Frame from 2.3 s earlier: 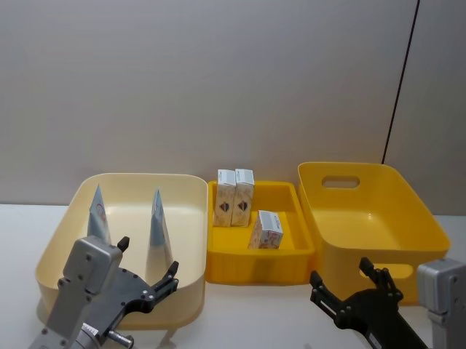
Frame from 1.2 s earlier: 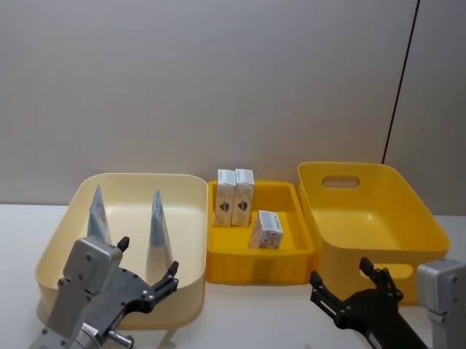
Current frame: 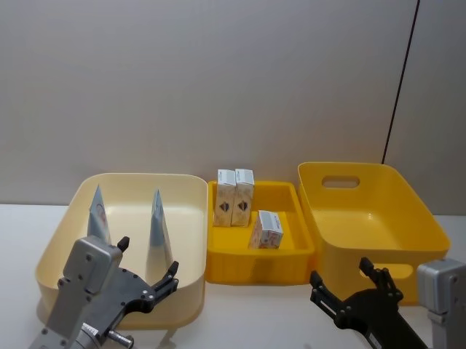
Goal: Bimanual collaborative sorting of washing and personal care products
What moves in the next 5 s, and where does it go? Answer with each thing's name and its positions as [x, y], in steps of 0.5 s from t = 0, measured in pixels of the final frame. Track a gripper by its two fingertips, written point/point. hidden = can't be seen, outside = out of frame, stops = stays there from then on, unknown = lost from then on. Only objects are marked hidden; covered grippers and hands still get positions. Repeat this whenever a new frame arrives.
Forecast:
robot's right gripper: [313, 279]/[361, 265] [304, 264]/[353, 252] [279, 250]/[326, 245] [265, 249]/[312, 245] [263, 233]/[310, 226] [265, 228]/[310, 222] [259, 226]/[304, 223] [252, 222]/[295, 218] [249, 226]/[292, 221] [244, 232]/[287, 228] [241, 232]/[283, 229]

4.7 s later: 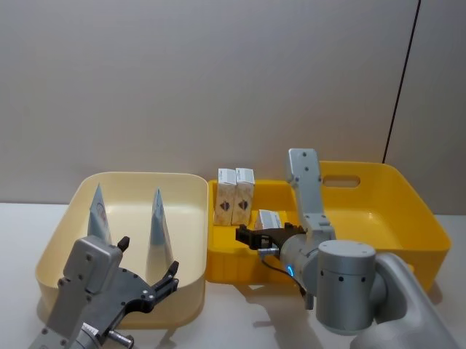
small white and pink carton: [266, 234] [263, 233] [260, 233] [259, 233] [259, 233] [259, 233] [256, 222] [267, 179] [309, 129] [347, 112] [358, 173]
robot's right gripper: [242, 233]/[285, 229] [244, 232]/[279, 229] [251, 231]/[270, 230] [250, 231]/[270, 230] [250, 231]/[270, 230] [250, 231]/[270, 230] [249, 218]/[268, 217] [256, 170]/[276, 169] [298, 111]/[320, 111] [346, 97]/[368, 97] [333, 119]/[358, 117]

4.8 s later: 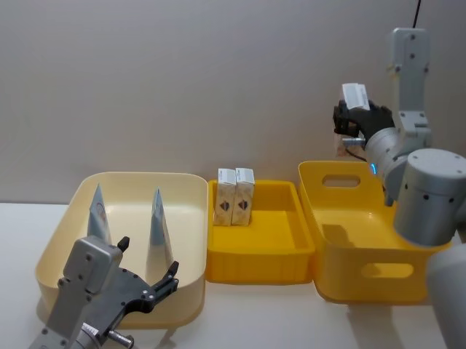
small white and pink carton: [352, 120] [366, 253] [375, 258] stops
robot's left gripper: [130, 238]/[176, 263] [130, 238]/[176, 263] [130, 238]/[176, 263] [130, 238]/[177, 263] [143, 236]/[188, 262] [136, 228]/[181, 252] [136, 221]/[179, 244] [132, 215]/[174, 235] [143, 205]/[184, 225] [153, 199]/[191, 219] [164, 202]/[183, 213]
robot's right gripper: [343, 108]/[365, 107] [318, 130]/[354, 128] [308, 137]/[353, 134] stops

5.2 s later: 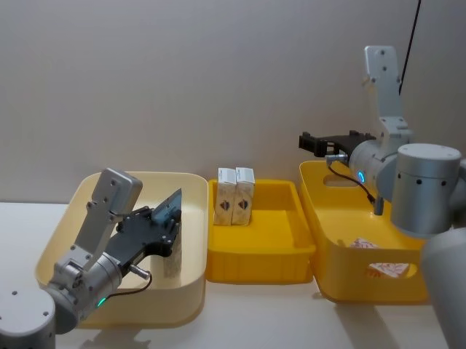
blue and white tube: [165, 240] [165, 240] [165, 237] [168, 207] [173, 158] [178, 110] [180, 100] [181, 99] [182, 98] [182, 100] [182, 103]
robot's left gripper: [167, 204]/[179, 211] [170, 206]/[176, 209] [170, 206]/[176, 209] [174, 178]/[180, 182] [182, 107]/[189, 111] [182, 62]/[189, 67] [184, 57]/[191, 62] [186, 57]/[193, 62] [185, 57]/[192, 61] [185, 58]/[192, 63] [185, 62]/[192, 66]
robot's right gripper: [306, 140]/[350, 137] [306, 140]/[350, 137] [306, 140]/[350, 137] [306, 140]/[350, 137] [302, 140]/[347, 136] [283, 143]/[326, 133] [258, 159]/[297, 140] [240, 163]/[276, 140] [217, 172]/[248, 144] [199, 179]/[222, 146] [193, 171]/[215, 135]

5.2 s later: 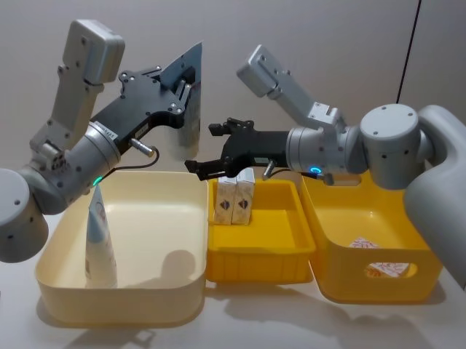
blue and white tube: [182, 104] [184, 105] [185, 105] [186, 105] [185, 105] [185, 104] [192, 102] [225, 95] [276, 90] [330, 89] [342, 133]
robot's left gripper: [185, 63]/[192, 68] [188, 66]/[195, 70] [189, 67]/[196, 71] [189, 67]/[196, 71] [189, 67]/[196, 72] [189, 67]/[196, 71] [182, 60]/[207, 76] [171, 53]/[218, 84] stops
robot's right gripper: [190, 168]/[212, 132] [173, 154]/[197, 120] [167, 145]/[189, 114] [167, 138]/[183, 116] [168, 136]/[182, 117] [168, 135]/[182, 117] [169, 135]/[183, 116] [209, 127]/[223, 109] [262, 116]/[278, 100] [319, 119]/[336, 104] [350, 140]/[367, 129]

